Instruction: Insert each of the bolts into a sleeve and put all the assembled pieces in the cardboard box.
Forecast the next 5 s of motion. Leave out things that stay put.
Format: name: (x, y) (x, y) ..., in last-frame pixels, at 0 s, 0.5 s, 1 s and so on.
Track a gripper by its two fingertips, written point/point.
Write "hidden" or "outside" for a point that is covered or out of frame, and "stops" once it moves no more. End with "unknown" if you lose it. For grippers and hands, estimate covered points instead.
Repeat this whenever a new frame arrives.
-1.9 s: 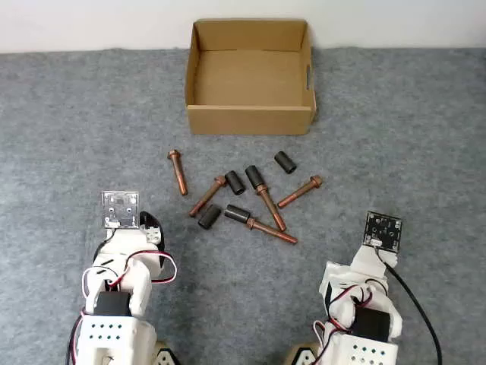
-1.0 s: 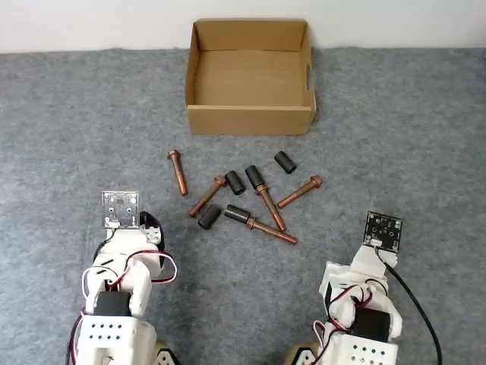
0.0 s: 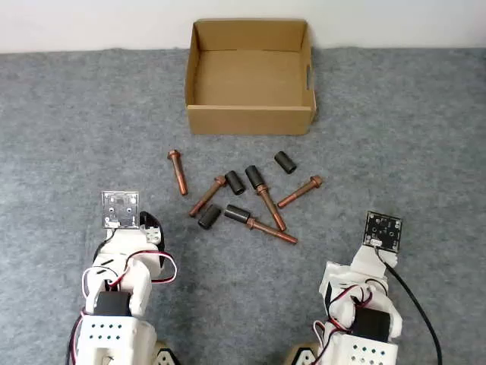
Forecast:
left gripper: (129, 214)/(142, 212) (129, 214)/(142, 212) (129, 214)/(142, 212) (129, 214)/(142, 212) (129, 214)/(142, 212) (129, 214)/(142, 212) (129, 214)/(142, 212) (129, 214)/(142, 212) (129, 214)/(142, 212) (129, 214)/(142, 212) (141, 213)/(154, 212)
right gripper: (345, 271)/(357, 274) (345, 271)/(357, 274) (340, 227)/(353, 228) (337, 175)/(359, 167) (308, 168)/(331, 157) (278, 164)/(300, 151) (276, 167)/(298, 154) (279, 168)/(292, 160) (279, 164)/(292, 156) (297, 152)/(311, 144) (349, 181)/(364, 173)

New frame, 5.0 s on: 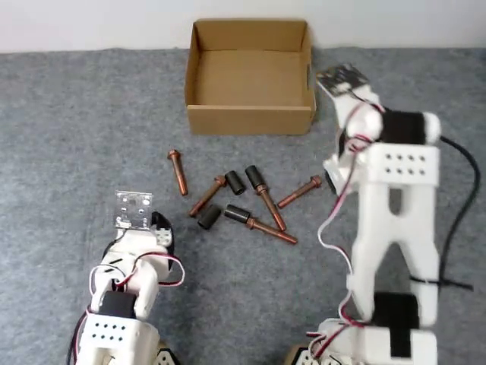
black sleeve: hidden hidden hidden hidden hidden hidden hidden hidden (351, 236) (305, 235) (260, 235)
copper bolt: (178, 172) (178, 172) (178, 172) (178, 172) (178, 172) (178, 172) (177, 171) (172, 160) (191, 162) (209, 176) (227, 191)
left gripper: (141, 213)/(154, 212) (160, 220)/(172, 221) (129, 184)/(157, 185) (138, 155)/(168, 155) (156, 153)/(181, 152) (164, 165)/(184, 163) (168, 168)/(181, 167) (167, 152)/(176, 152) (184, 152)/(197, 153) (200, 163)/(215, 166) (215, 177)/(233, 181)
right gripper: (349, 181)/(364, 173) (362, 214)/(378, 208) (357, 235)/(372, 228) (353, 250)/(369, 244) (352, 256)/(368, 249) (352, 256)/(368, 249) (352, 257)/(368, 250) (361, 262)/(377, 258) (351, 250)/(370, 249) (295, 241)/(315, 236) (251, 240)/(270, 232)

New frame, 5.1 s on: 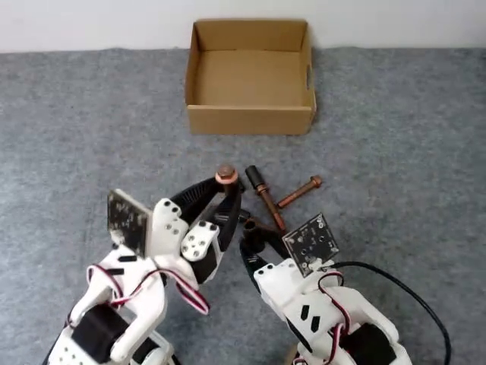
black sleeve: (253, 235) (250, 231) (249, 228) (248, 226) (248, 226) (248, 227) (247, 232) (250, 236) (283, 213) (292, 154) (289, 87)
copper bolt: (231, 194) (235, 199) (230, 194) (227, 189) (230, 188) (241, 196) (244, 221) (251, 240) (284, 214) (293, 156) (289, 92)
left gripper: (219, 179)/(237, 184) (221, 186)/(240, 190) (216, 182)/(235, 186) (213, 178)/(232, 181) (216, 177)/(235, 181) (228, 184)/(246, 188) (227, 210)/(247, 214) (222, 216)/(259, 239) (129, 194)/(154, 189) (125, 211)/(143, 209) (127, 228)/(140, 228)
right gripper: (244, 240)/(262, 231) (240, 236)/(257, 226) (238, 231)/(256, 221) (238, 230)/(256, 219) (238, 230)/(256, 220) (238, 230)/(257, 220) (238, 234)/(255, 224) (238, 236)/(259, 224) (273, 211)/(293, 205) (282, 152)/(302, 149) (279, 86)/(299, 87)

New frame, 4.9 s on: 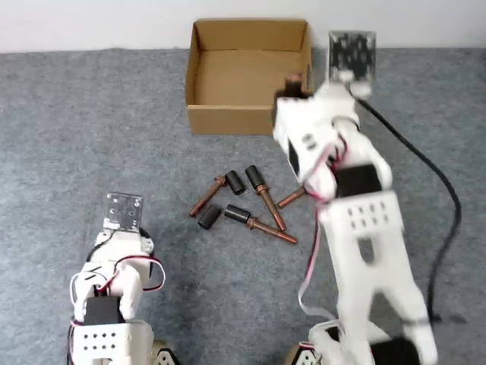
black sleeve: (294, 94) (269, 59) (260, 88) hidden hidden hidden hidden hidden (264, 101) hidden hidden
copper bolt: (294, 99) (269, 63) (260, 91) hidden hidden hidden hidden hidden (264, 102) stops
left gripper: (127, 227)/(140, 227) (130, 232)/(142, 232) (130, 232)/(142, 232) (130, 232)/(142, 232) (130, 232)/(142, 232) (130, 232)/(142, 232) (130, 232)/(142, 232) (130, 232)/(142, 232) (130, 231)/(142, 231) (129, 230)/(141, 230) (148, 216)/(166, 221)
right gripper: (283, 94)/(304, 94) (260, 58)/(278, 59) (251, 88)/(268, 87) (255, 100)/(274, 96) (258, 112)/(281, 104) (260, 126)/(284, 115) (255, 149)/(276, 138) (250, 171)/(268, 162) (248, 179)/(263, 170) (248, 166)/(262, 157) (284, 192)/(299, 185)

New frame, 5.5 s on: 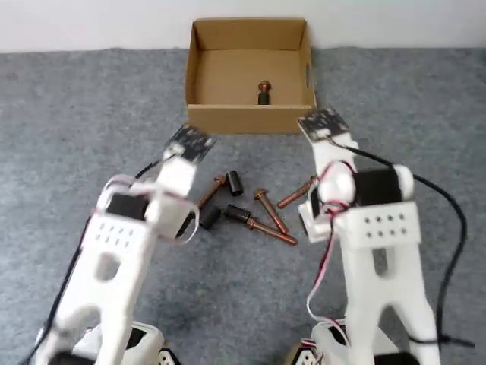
black sleeve: hidden hidden hidden hidden hidden hidden (344, 228) (285, 227) (225, 227) (213, 229) (213, 230)
copper bolt: (208, 195) (208, 195) (208, 195) (208, 195) hidden hidden (184, 170) (177, 173) (169, 175) (179, 189) (192, 205)
left gripper: (167, 202)/(191, 212) (204, 175)/(225, 185) (205, 179)/(226, 186) (209, 184)/(224, 190) (207, 179)/(217, 185) (191, 167)/(203, 170) (176, 160)/(191, 161) (163, 164)/(180, 162) (151, 168)/(169, 163) (159, 182)/(179, 176) (170, 194)/(194, 195)
right gripper: (320, 219)/(336, 212) (361, 224)/(377, 221) (365, 224)/(382, 222) (367, 223)/(383, 221) (370, 218)/(388, 219) (362, 225)/(381, 226) (334, 230)/(354, 229) (275, 232)/(294, 225) (217, 233)/(235, 221) (204, 235)/(222, 222) (204, 236)/(222, 223)

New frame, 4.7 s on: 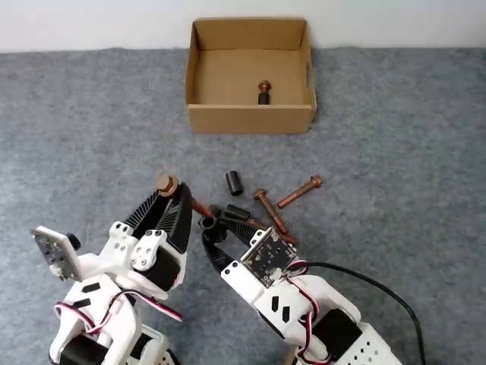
black sleeve: (264, 101) (264, 101) (264, 101) (264, 101) (264, 101) (264, 101) (264, 101) (264, 101) hidden (249, 100) (244, 100)
copper bolt: (264, 102) (264, 102) (264, 102) (264, 102) (264, 102) (264, 102) (264, 102) (263, 102) (263, 102) (249, 101) (244, 101)
black sleeve: (213, 230) (213, 231) (214, 232) (227, 227) (261, 212) (286, 184) (280, 106) (275, 67) (271, 87) hidden hidden
copper bolt: (185, 196) (197, 211) (210, 225) (230, 228) (263, 214) (287, 187) (281, 109) (276, 71) (272, 90) hidden hidden
left gripper: (164, 189)/(185, 183) (175, 198)/(201, 203) (185, 208)/(217, 222) (178, 213)/(209, 229) (143, 212)/(167, 217) (116, 213)/(134, 210) (121, 223)/(135, 220) (125, 230)/(136, 226) (125, 230)/(136, 226) (121, 231)/(133, 227) (116, 232)/(128, 227)
right gripper: (204, 236)/(222, 222) (204, 237)/(222, 223) (205, 237)/(223, 224) (218, 231)/(237, 220) (250, 214)/(270, 208) (275, 184)/(296, 182) (271, 107)/(289, 105) (267, 68)/(284, 66) (263, 89)/(280, 86) (264, 90)/(290, 87) (277, 91)/(303, 87)

